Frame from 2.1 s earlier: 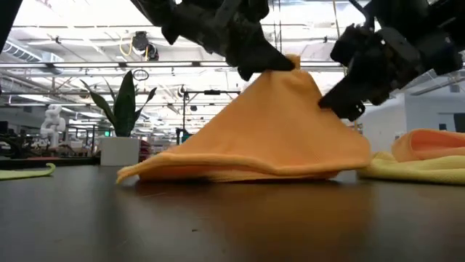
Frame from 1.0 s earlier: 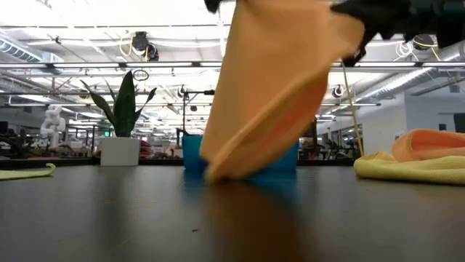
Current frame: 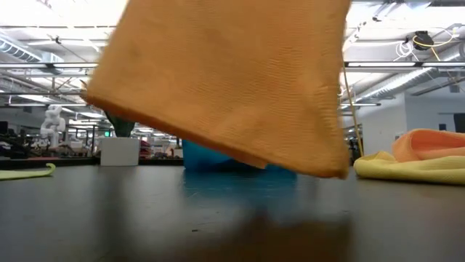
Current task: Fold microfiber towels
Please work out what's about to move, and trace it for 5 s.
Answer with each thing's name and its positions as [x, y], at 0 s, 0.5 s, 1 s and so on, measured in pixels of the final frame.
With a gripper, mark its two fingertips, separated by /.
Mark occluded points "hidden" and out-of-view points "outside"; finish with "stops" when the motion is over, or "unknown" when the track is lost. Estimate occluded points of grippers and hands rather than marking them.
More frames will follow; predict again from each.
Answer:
orange microfiber towel: [232, 69] [232, 90] [258, 84] [252, 93] [254, 118] [238, 171] [229, 203] [236, 208] [240, 196] [258, 196] [254, 195]
left gripper: outside outside [239, 12]/[236, 14] [219, 13]/[215, 16] [145, 53]/[140, 60] outside outside [182, 170]/[177, 172] [219, 167]/[215, 170] [221, 167]/[217, 170] [196, 145]/[192, 147]
right gripper: outside [306, 1]/[308, 1] [291, 4]/[294, 8] [305, 20]/[307, 24] [337, 53]/[340, 59] [313, 84]/[316, 89] [272, 100]/[274, 107] [253, 108]/[251, 119] [256, 159]/[259, 164] [272, 166]/[275, 168] [274, 149]/[278, 154]

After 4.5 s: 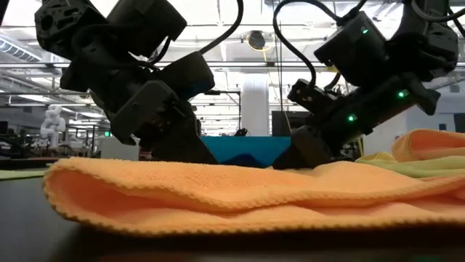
orange microfiber towel: [258, 196] [254, 195] [251, 195] [251, 195] [251, 195] [252, 195] [254, 195] [254, 194] [254, 193] [254, 189] [252, 179]
left gripper: [221, 167]/[217, 170] [196, 145]/[192, 147] [174, 112]/[171, 115] [159, 67]/[156, 82] [150, 138]/[134, 158] [161, 149]/[139, 166] [179, 151]/[155, 165] [179, 154]/[161, 164] [173, 157]/[163, 164] [171, 157]/[167, 160] [185, 143]/[182, 146]
right gripper: [272, 166]/[275, 168] [274, 149]/[278, 154] [275, 132]/[279, 138] [271, 120]/[276, 126] [285, 137]/[293, 152] [283, 142]/[293, 159] [276, 150]/[292, 166] [273, 153]/[290, 166] [276, 159]/[285, 167] [276, 161]/[279, 164] [266, 143]/[269, 146]

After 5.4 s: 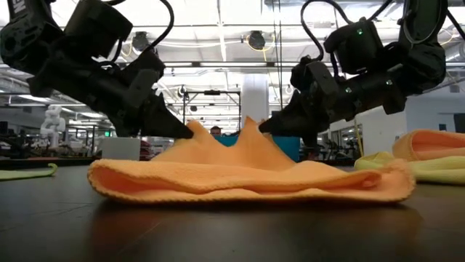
orange microfiber towel: [247, 172] [240, 157] [235, 145] [241, 144] [244, 153] [241, 160] [232, 170] [223, 180] [222, 182] stops
left gripper: [193, 134]/[190, 137] [194, 116]/[191, 119] [187, 94]/[184, 98] [177, 108]/[174, 112] [153, 131]/[149, 136] [139, 127]/[134, 133] [169, 82]/[164, 87] [200, 36]/[195, 41] [185, 82]/[181, 108] [153, 120]/[149, 142] [116, 156]/[113, 160]
right gripper: [259, 127]/[261, 131] [261, 98]/[263, 101] [278, 88]/[281, 92] [310, 98]/[314, 104] [336, 133]/[341, 140] [345, 133]/[349, 140] [309, 123]/[313, 128] [273, 112]/[277, 117] [265, 131]/[265, 142] [269, 139]/[265, 155] [280, 148]/[283, 154]

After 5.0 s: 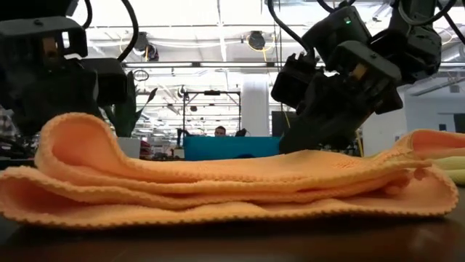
orange microfiber towel: [222, 183] [227, 191] [251, 175] [239, 138] [237, 128] [239, 124] [239, 131] [243, 151] [245, 156] stops
left gripper: [116, 156]/[113, 160] [142, 164]/[138, 167] [145, 159]/[141, 162] [196, 105]/[192, 108] [206, 96]/[203, 98] [207, 97]/[204, 99] [211, 113]/[208, 115] [215, 138]/[211, 142] [214, 115]/[208, 121] [218, 71]/[213, 77] [221, 60]/[218, 66]
right gripper: [280, 148]/[283, 154] [298, 157]/[304, 163] [288, 165]/[295, 168] [268, 94]/[271, 97] [265, 86]/[267, 88] [266, 94]/[268, 96] [271, 111]/[274, 114] [277, 135]/[280, 139] [273, 118]/[277, 124] [280, 84]/[283, 89] [311, 78]/[314, 90]

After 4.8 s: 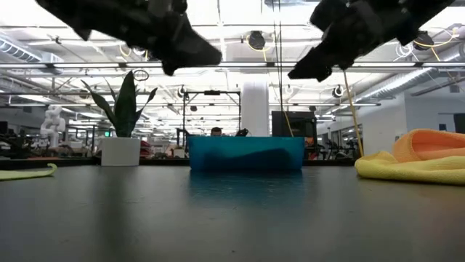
yellow microfiber towel: [414, 168] [414, 168] [411, 169] [404, 167] [375, 138] [327, 105] [320, 100] [304, 95] [297, 101] [295, 107] [297, 107]
orange microfiber towel: [433, 147] [433, 147] [435, 150] [433, 153] hidden [411, 163] stops
left gripper: [221, 55]/[218, 62] [220, 66]/[217, 71] [230, 83]/[227, 88] [236, 93]/[233, 98] [241, 77]/[238, 82] [244, 66]/[241, 72] [243, 80]/[238, 93] [235, 84]/[222, 100] [237, 108]/[222, 120] [245, 129]/[229, 137] [246, 140]/[236, 144]
right gripper: [288, 74]/[291, 77] [347, 83]/[349, 109] [368, 136]/[374, 146] [373, 164]/[381, 165] [334, 85]/[339, 87] [313, 19]/[316, 22] [305, 1]/[308, 5] [298, 0]/[301, 0] [290, 8]/[293, 10] [286, 16]/[289, 19] [290, 13]/[293, 16]

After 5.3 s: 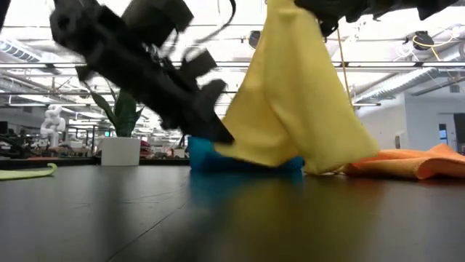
yellow microfiber towel: [295, 105] [266, 120] [237, 135] [226, 144] [234, 157] [265, 166] [271, 166] [269, 164] [269, 164] [268, 152] [268, 131]
left gripper: [234, 140]/[231, 143] [208, 89]/[205, 92] [181, 38]/[178, 42] [172, 48]/[170, 53] [156, 127]/[152, 132] [128, 142]/[121, 149] [118, 143]/[111, 151] [115, 144]/[108, 152] [115, 144]/[108, 152] [121, 101]/[114, 109] [130, 30]/[126, 36]
right gripper: [294, 1]/[297, 4] [307, 41]/[310, 45] [320, 81]/[323, 85] [307, 103]/[310, 109] [298, 139]/[302, 145] [319, 140]/[357, 170] [308, 140]/[339, 162] [291, 140]/[305, 149] [301, 146]/[315, 155] [312, 110]/[324, 117] [318, 40]/[323, 44]

